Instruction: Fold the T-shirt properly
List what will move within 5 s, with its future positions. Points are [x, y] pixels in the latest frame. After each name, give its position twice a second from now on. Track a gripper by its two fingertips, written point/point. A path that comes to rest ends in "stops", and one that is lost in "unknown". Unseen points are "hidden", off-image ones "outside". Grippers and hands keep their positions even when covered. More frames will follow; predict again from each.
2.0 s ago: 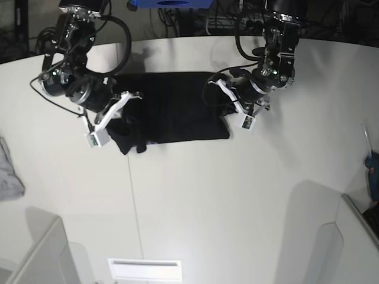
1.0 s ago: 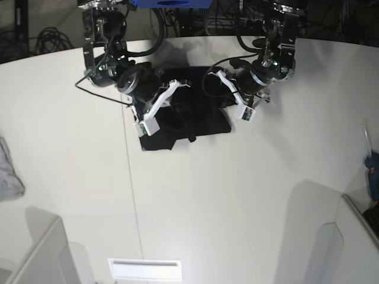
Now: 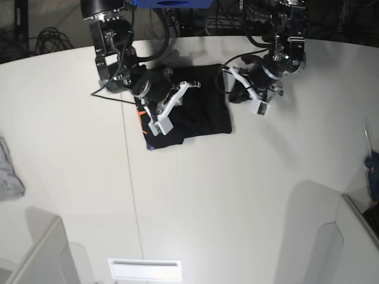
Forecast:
black T-shirt with orange print: [184, 105] [185, 104] [190, 104] [193, 101] [193, 99] [193, 99] [193, 99] [195, 95] [197, 89] [198, 91] [193, 93]
robot's left gripper: [232, 102]/[232, 102] [286, 79]/[286, 79] [294, 79]/[294, 79] [294, 79]/[294, 79] [287, 83]/[287, 83] [271, 104]/[245, 97] [233, 110]/[214, 108] [222, 105]/[219, 104] [222, 105]/[219, 102] [213, 117]/[212, 112] [196, 120]/[197, 115]
robot's right gripper: [197, 108]/[195, 108] [206, 108]/[193, 110] [233, 103]/[219, 107] [259, 92]/[245, 99] [201, 122]/[201, 122] [160, 125]/[160, 125] [134, 125]/[134, 125] [119, 128]/[118, 128] [108, 113]/[108, 113] [82, 79]/[82, 78] [85, 64]/[85, 63]

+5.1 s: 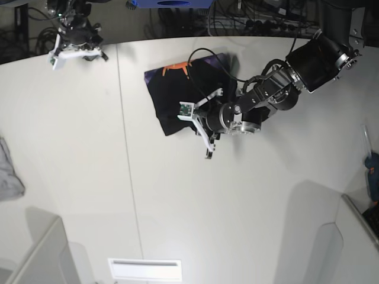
black T-shirt with orange print: [191, 93] [182, 85] [178, 84] [179, 88] [180, 90] [181, 89] [184, 89] stops
robot's left gripper: [192, 118]/[193, 113] [177, 108]/[179, 104] [172, 110]/[174, 106] [173, 113]/[175, 109] [162, 146]/[171, 116] [201, 193]/[196, 180] [298, 154]/[298, 154] [312, 102]/[312, 101] [307, 57]/[307, 57] [304, 5]/[304, 5] outside
robot's right gripper: [88, 62]/[88, 62] [87, 63]/[87, 62] [86, 57]/[86, 57] [98, 59]/[97, 59] [98, 62]/[97, 62] [113, 81]/[113, 81] [140, 73]/[140, 73] [112, 54]/[112, 53] [108, 16]/[108, 15] outside outside

